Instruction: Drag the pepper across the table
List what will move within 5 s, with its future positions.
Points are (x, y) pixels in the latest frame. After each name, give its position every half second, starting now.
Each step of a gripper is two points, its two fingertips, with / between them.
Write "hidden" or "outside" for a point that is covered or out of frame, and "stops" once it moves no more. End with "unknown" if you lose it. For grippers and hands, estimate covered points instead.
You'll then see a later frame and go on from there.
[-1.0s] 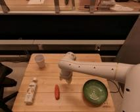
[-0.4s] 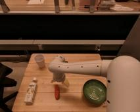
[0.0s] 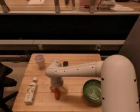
red pepper: (57, 92) (57, 92) (59, 95) (60, 94) (60, 93) (62, 93) (63, 91) (65, 90) (66, 88) (67, 87) (68, 86)
robot's right gripper: (66, 94)/(52, 91) (65, 93)/(53, 90) (61, 94)/(58, 93) (62, 92)/(61, 91) (63, 91)/(62, 90) (64, 91)/(63, 90) (66, 89)/(65, 89) (67, 88)/(66, 87) (68, 86)/(67, 86) (69, 85)/(68, 85) (70, 84)/(69, 84)

